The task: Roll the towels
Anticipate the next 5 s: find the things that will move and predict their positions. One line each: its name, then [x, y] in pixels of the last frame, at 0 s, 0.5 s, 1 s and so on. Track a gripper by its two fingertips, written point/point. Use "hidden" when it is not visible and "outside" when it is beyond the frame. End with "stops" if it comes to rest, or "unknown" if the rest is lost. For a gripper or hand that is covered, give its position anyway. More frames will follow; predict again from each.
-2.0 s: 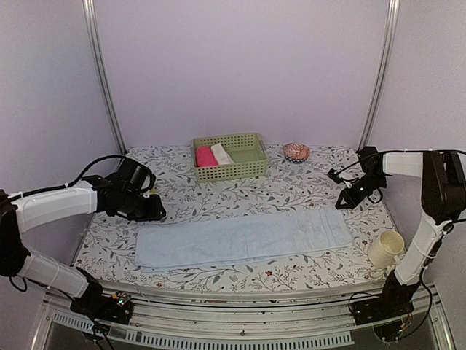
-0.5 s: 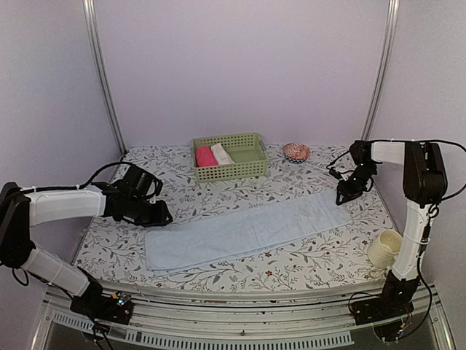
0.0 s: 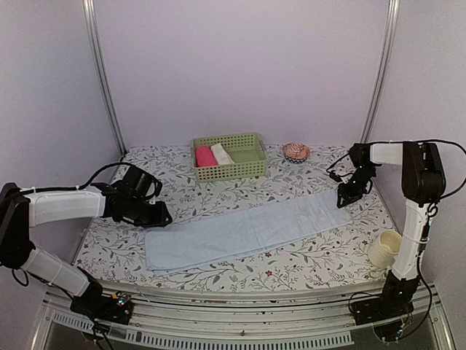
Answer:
light blue towel: [248, 231] [261, 229] [268, 225] [258, 228] [253, 230] [247, 231] [242, 233] [240, 233] [239, 233] [237, 234] [234, 235]
robot's left gripper: [164, 221]/[171, 221] [163, 222]/[171, 221] [163, 226]/[171, 225] [164, 229]/[171, 228] [169, 240]/[176, 240] [171, 244]/[178, 243] [176, 247]/[183, 246] stops
robot's right gripper: [338, 206]/[343, 205] [352, 200]/[353, 200] [354, 189]/[355, 189] [319, 200]/[320, 200] [283, 207]/[283, 207] [235, 223]/[235, 223] [212, 232]/[212, 232] [200, 231]/[200, 231] [195, 234]/[195, 234] [191, 236]/[192, 237] [188, 236]/[189, 236]

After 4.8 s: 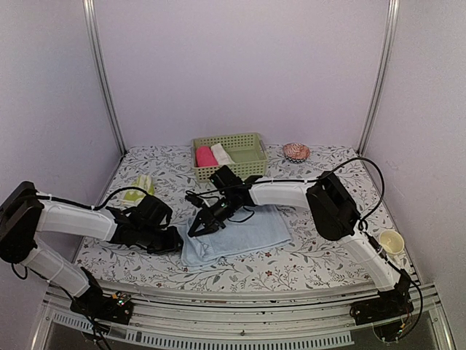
light blue towel: [236, 234] [232, 236] [229, 235] [229, 235] [232, 236] [240, 236] [244, 234] [248, 231] stops
robot's left gripper: [178, 248]/[184, 247] [174, 250]/[181, 248] [163, 232]/[170, 230] [196, 231]/[196, 231] [190, 243]/[190, 243] [210, 205]/[210, 205] [202, 218]/[202, 218] [213, 209]/[213, 209] [205, 196]/[217, 201] [201, 221]/[214, 233] [209, 226]/[219, 240]
robot's right gripper: [190, 236]/[190, 236] [184, 236]/[188, 237] [205, 194]/[208, 193] [252, 179]/[258, 172] [264, 225]/[267, 221] [281, 271]/[281, 264] [282, 252]/[281, 245] [283, 255]/[282, 247] [289, 259]/[287, 248] [283, 268]/[280, 256] [278, 265]/[277, 260]

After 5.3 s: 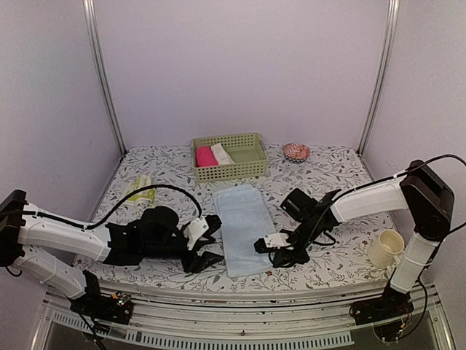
light blue towel: [245, 230] [247, 236] [248, 236] [248, 238] [250, 240] [252, 242] [252, 241] stops
robot's left gripper: [215, 242]/[223, 258] [235, 272]/[238, 287] [252, 273]/[254, 286] [252, 279]/[252, 280] [255, 285]/[255, 285] [251, 277]/[251, 277] [252, 279]/[252, 279] [252, 279]/[252, 279] [251, 279]/[252, 279] [251, 278]/[251, 278] [223, 265]/[229, 270]
robot's right gripper: [274, 266]/[274, 265] [275, 276]/[274, 275] [276, 275]/[276, 274] [277, 275]/[277, 274] [286, 266]/[283, 262] [296, 253]/[294, 247] [276, 283]/[273, 277] [267, 281]/[266, 277] [267, 281]/[265, 276] [267, 282]/[264, 273] [263, 278]/[263, 276]

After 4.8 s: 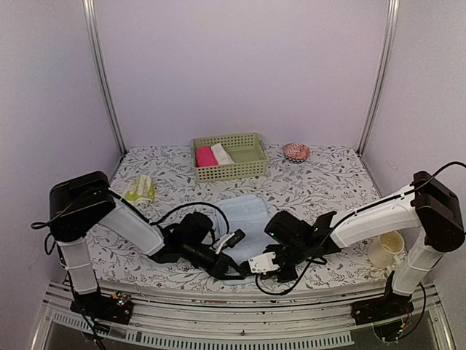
robot's left gripper: [242, 275]/[244, 276] [222, 272]/[227, 282] [249, 275]/[252, 288] [254, 282]/[254, 283] [253, 282]/[253, 283] [249, 277]/[250, 278] [250, 277]/[250, 278] [254, 280]/[254, 280] [241, 272]/[245, 275] [239, 273]/[243, 283] [252, 271]/[253, 281]
robot's right gripper: [263, 277]/[262, 275] [263, 277]/[263, 276] [266, 280]/[265, 279] [266, 280]/[265, 280] [264, 257]/[264, 255] [267, 229]/[267, 224] [289, 267]/[286, 254] [271, 284]/[266, 270] [268, 276]/[267, 275] [265, 269]/[265, 269] [268, 272]/[267, 272]

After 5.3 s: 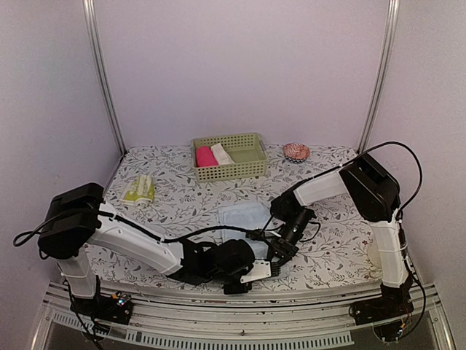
robot's left gripper: [254, 276]/[254, 277] [256, 276]/[257, 278] [259, 275]/[259, 276] [258, 275]/[258, 275] [231, 261]/[235, 267] [231, 255]/[234, 268] [250, 266]/[251, 277] [251, 270]/[252, 276] [256, 273]/[257, 275] stops
robot's right gripper: [269, 273]/[268, 272] [293, 220]/[290, 211] [292, 274]/[287, 258] [271, 279]/[269, 271] [266, 279]/[265, 277] [263, 272]/[263, 271] [262, 272]/[262, 272] [263, 271]/[263, 270] [296, 243]/[293, 233] [280, 272]/[276, 257] [270, 276]/[267, 263]

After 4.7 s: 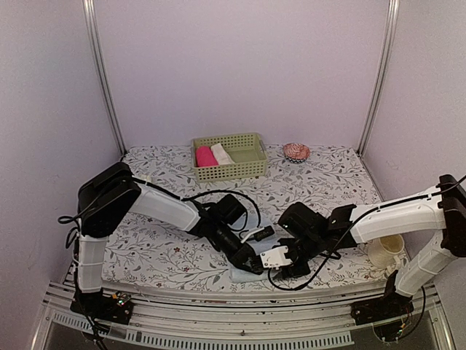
light blue towel: [254, 249] [253, 253] [251, 254] [250, 253] [250, 253] [252, 253] [255, 254] [258, 256] [257, 257] [253, 257] [253, 259]
robot's left gripper: [259, 272]/[260, 273] [252, 271]/[255, 274] [229, 279]/[232, 288] [241, 279]/[244, 294] [248, 268]/[249, 283] [251, 275]/[251, 277] [254, 276]/[255, 278] [257, 270]/[257, 271] [257, 268]/[257, 269] [250, 264]/[252, 266] [225, 255]/[231, 266]
robot's right gripper: [274, 279]/[270, 264] [267, 275]/[266, 271] [262, 277]/[261, 274] [261, 274]/[260, 273] [261, 274]/[260, 273] [264, 269]/[260, 263] [289, 215]/[286, 202] [298, 273]/[293, 257] [276, 276]/[271, 259] [265, 271]/[263, 268] [262, 269]/[262, 268]

